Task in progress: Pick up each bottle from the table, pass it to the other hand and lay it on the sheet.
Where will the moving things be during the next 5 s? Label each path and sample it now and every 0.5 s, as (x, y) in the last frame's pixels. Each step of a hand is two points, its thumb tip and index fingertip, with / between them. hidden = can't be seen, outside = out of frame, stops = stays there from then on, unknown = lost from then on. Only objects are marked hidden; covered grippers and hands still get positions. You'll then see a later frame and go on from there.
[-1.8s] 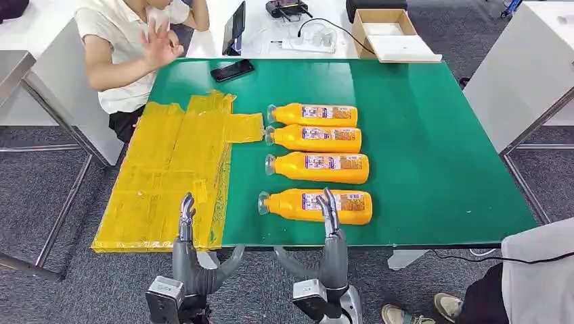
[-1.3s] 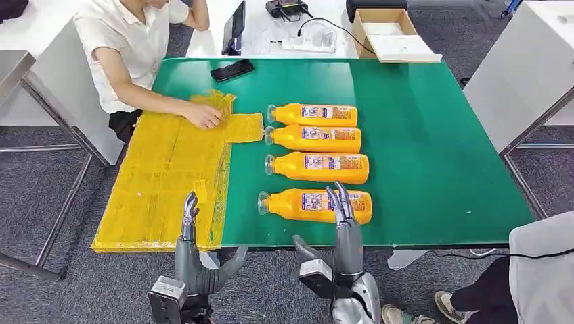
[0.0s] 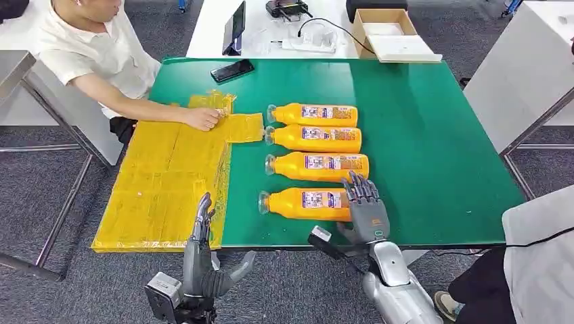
orange detergent bottle: (318, 205) (318, 203) (316, 199) (314, 195) (310, 192) (298, 199) (284, 206) (241, 232) (220, 243) (216, 241) (209, 238)
left robot hand: (252, 252)/(208, 193) (253, 253)/(209, 194) (260, 258)/(220, 197) (263, 259)/(225, 198) (262, 257)/(225, 196) (244, 243)/(199, 192) (235, 242)/(192, 203) (249, 255)/(218, 206) (247, 256)/(222, 203) (244, 252)/(224, 214) (242, 249)/(221, 213)
right robot hand: (338, 224)/(344, 179) (340, 223)/(344, 176) (335, 219)/(341, 178) (334, 215)/(341, 178) (333, 211)/(338, 179) (325, 223)/(327, 189) (306, 238)/(315, 197) (269, 261)/(276, 214) (247, 272)/(252, 224) (235, 280)/(240, 223) (227, 287)/(236, 221)

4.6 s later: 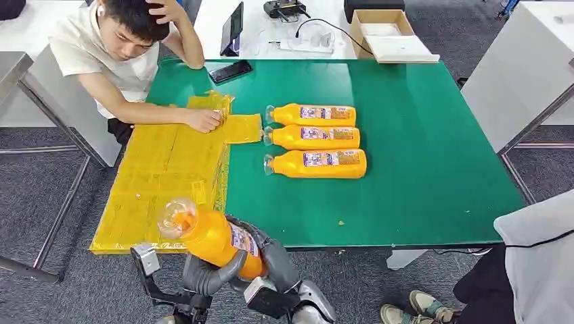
orange detergent bottle: (216, 240) (207, 237) (189, 224) (171, 211) (152, 198) (165, 201) (171, 192) (179, 192) stops
orange detergent bottle: (318, 164) (318, 164) (318, 164) (318, 164) (318, 164) (318, 164) (318, 164) (318, 164) (320, 177) (321, 191) (320, 208)
left robot hand: (243, 251)/(224, 217) (241, 248)/(221, 212) (215, 237)/(197, 200) (188, 226)/(174, 189) (161, 215)/(151, 177) (182, 215)/(172, 181) (193, 205)/(182, 169) (215, 218)/(211, 165) (206, 206)/(172, 159) (197, 194)/(134, 154) (211, 218)/(137, 175)
right robot hand: (233, 281)/(238, 223) (226, 289)/(235, 220) (258, 273)/(273, 205) (291, 256)/(311, 190) (323, 240)/(349, 175) (318, 234)/(341, 169) (309, 232)/(330, 170) (308, 235)/(326, 174) (303, 243)/(322, 180) (298, 251)/(318, 187) (290, 245)/(312, 192)
human hand (seated person's working hand) on the left: (220, 113)/(222, 116) (220, 113)/(222, 116) (220, 113)/(222, 116) (220, 113)/(222, 116) (220, 113)/(222, 116) (221, 113)/(223, 116) (223, 116)/(226, 120) (224, 116)/(227, 121) (246, 149)/(252, 154) (268, 181)/(278, 188) (239, 179)/(258, 183)
human hand (seated person's head-supporting hand) on the right: (167, 11)/(147, 1) outside outside outside outside outside (183, 13)/(157, 3) (192, 11)/(167, 3) outside outside outside
human hand with red bracelet: outside outside outside outside (462, 91)/(442, 98) (464, 102)/(442, 109) (518, 79)/(492, 86) (550, 52)/(526, 53) outside outside outside

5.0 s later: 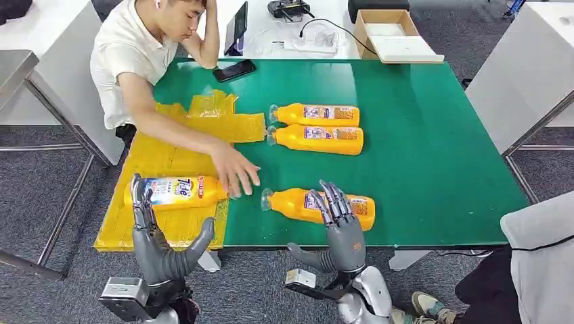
orange detergent bottle: (178, 191) (179, 124) (193, 96) stops
orange detergent bottle: (320, 208) (320, 208) (320, 208) (320, 207) (323, 200) (322, 199) (319, 196) (315, 194) (310, 191) (305, 189) (257, 218)
left robot hand: (211, 218)/(137, 175) (212, 221)/(140, 176) (208, 222)/(131, 179) (209, 226)/(128, 181) (220, 231)/(143, 182) (226, 234)/(154, 180) (229, 235)/(161, 178) (231, 238)/(171, 180) (234, 243)/(185, 189) (236, 249)/(200, 199) (250, 260)/(211, 216)
right robot hand: (290, 245)/(312, 192) (304, 237)/(320, 191) (314, 235)/(320, 189) (333, 226)/(342, 178) (347, 221)/(359, 174) (351, 218)/(357, 174) (351, 218)/(353, 179) (346, 219)/(348, 182) (334, 221)/(343, 183) (323, 224)/(337, 183) (287, 250)/(294, 202)
human hand (seated person's working hand) on the left: (239, 179)/(258, 183) (206, 124)/(223, 130) (213, 89)/(229, 89) (221, 124)/(225, 130) stops

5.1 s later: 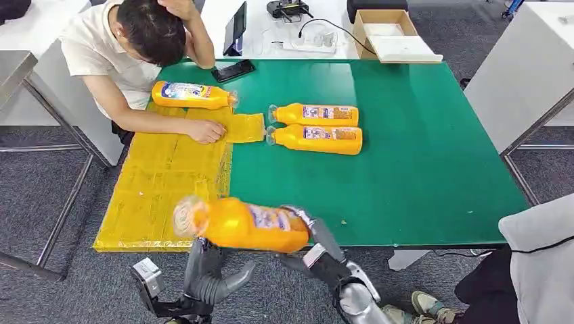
orange detergent bottle: (246, 226) (222, 246) (217, 237) (203, 227) (183, 219) (180, 213) (187, 200) (188, 198) (191, 196) stops
left robot hand: (254, 262)/(213, 219) (254, 262)/(224, 200) (245, 254)/(213, 209) (228, 244)/(190, 212) (202, 236)/(165, 205) (191, 234)/(172, 195) (202, 220)/(197, 181) (207, 217)/(201, 177) (217, 216)/(213, 172) (234, 226)/(234, 173) (246, 234)/(241, 166)
right robot hand: (279, 257)/(283, 207) (256, 278)/(250, 225) (256, 281)/(246, 227) (272, 278)/(260, 224) (323, 255)/(315, 205) (356, 231)/(357, 182) (346, 235)/(350, 173) (343, 234)/(347, 175) (343, 232)/(348, 175) (345, 227)/(351, 175) (346, 224)/(353, 180)
human hand (seated person's working hand) on the left: (222, 126)/(226, 132) (222, 126)/(226, 132) (222, 126)/(226, 132) (222, 126)/(226, 132) (222, 126)/(226, 132) (222, 126)/(226, 132) (222, 126)/(227, 132) (222, 126)/(226, 132) (222, 126)/(227, 131) (232, 124)/(236, 132) (272, 132)/(277, 145)
human hand (seated person's head-supporting hand) on the right: (183, 11)/(160, 1) (189, 14)/(171, 3) (188, 12)/(172, 2) (187, 12)/(170, 3) (186, 13)/(169, 3) (187, 11)/(174, 1) (188, 9)/(177, 1) (188, 9)/(177, 1) (187, 9)/(177, 1) outside outside
human hand with red bracelet: outside outside outside outside outside (524, 84)/(496, 93) (523, 73)/(495, 82) (555, 54)/(534, 61) (572, 54)/(561, 61) outside outside

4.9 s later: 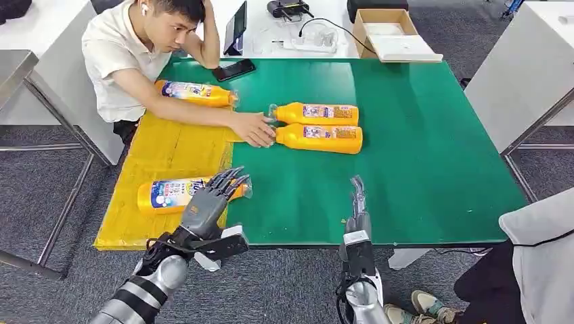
orange detergent bottle: (191, 194) (191, 194) (191, 194) (184, 122) stops
orange detergent bottle: (316, 139) (323, 192) (323, 193) (323, 194) (323, 194) (323, 193) (322, 192) (321, 192) (320, 188) (320, 186) (309, 179)
left robot hand: (242, 235)/(242, 167) (263, 234)/(237, 163) (244, 240)/(198, 175) (233, 238)/(186, 178) (236, 236)/(191, 179) (260, 241)/(221, 182) (284, 253)/(255, 190) (280, 253)/(256, 194) (280, 252)/(257, 192) (279, 251)/(255, 191) (254, 226)/(218, 185)
right robot hand: (346, 224)/(352, 179) (346, 225)/(357, 185) (325, 235)/(356, 188) (346, 233)/(354, 187) (351, 230)/(356, 185) (351, 221)/(354, 175) (342, 214)/(343, 167) (335, 212)/(336, 165) (333, 207)/(335, 171) (336, 203)/(336, 172) (324, 200)/(328, 171)
human hand (seated person's working hand) on the left: (272, 120)/(275, 135) (274, 178)/(282, 186) (248, 166)/(248, 185) (213, 119)/(224, 126) (208, 145)/(208, 152) (206, 156)/(203, 162) stops
human hand with red bracelet: outside outside outside outside (561, 38)/(546, 19) (555, 42)/(538, 25) (546, 57)/(529, 42) (545, 73)/(535, 55) (547, 81)/(539, 63) (567, 67)/(557, 46) outside

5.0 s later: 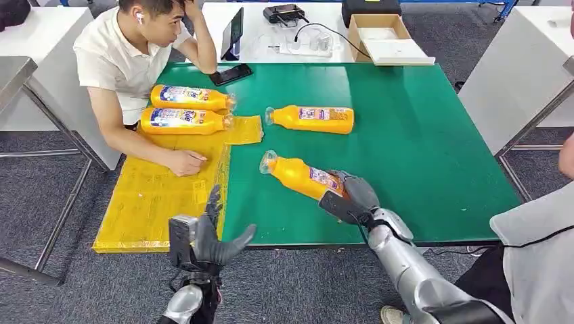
orange detergent bottle: (309, 179) (292, 166) (276, 175) (245, 196) (214, 218) (205, 223) (205, 222) (191, 214) (165, 188) (170, 188) (179, 192)
left robot hand: (254, 226)/(218, 185) (231, 218)/(204, 195) (243, 231)/(226, 185) (243, 231)/(226, 187) (244, 232)/(227, 189) (242, 232)/(225, 198) (240, 231)/(224, 201) (224, 226)/(201, 197) (188, 204)/(150, 184) (175, 203)/(169, 165) (187, 205)/(183, 169)
right robot hand: (324, 200)/(328, 171) (303, 202)/(317, 165) (289, 209)/(300, 169) (268, 227)/(267, 185) (246, 245)/(235, 200) (240, 251)/(225, 204) (238, 255)/(222, 203) (236, 265)/(226, 205) (248, 266)/(249, 203) (250, 262)/(248, 200) (247, 261)/(244, 200)
human hand (seated person's working hand) on the left: (206, 158)/(202, 165) (218, 118)/(220, 124) (274, 109)/(284, 109) stops
human hand with red bracelet: outside (568, 109)/(556, 89) outside outside outside outside outside outside outside (544, 90)/(509, 102) (545, 89)/(512, 102)

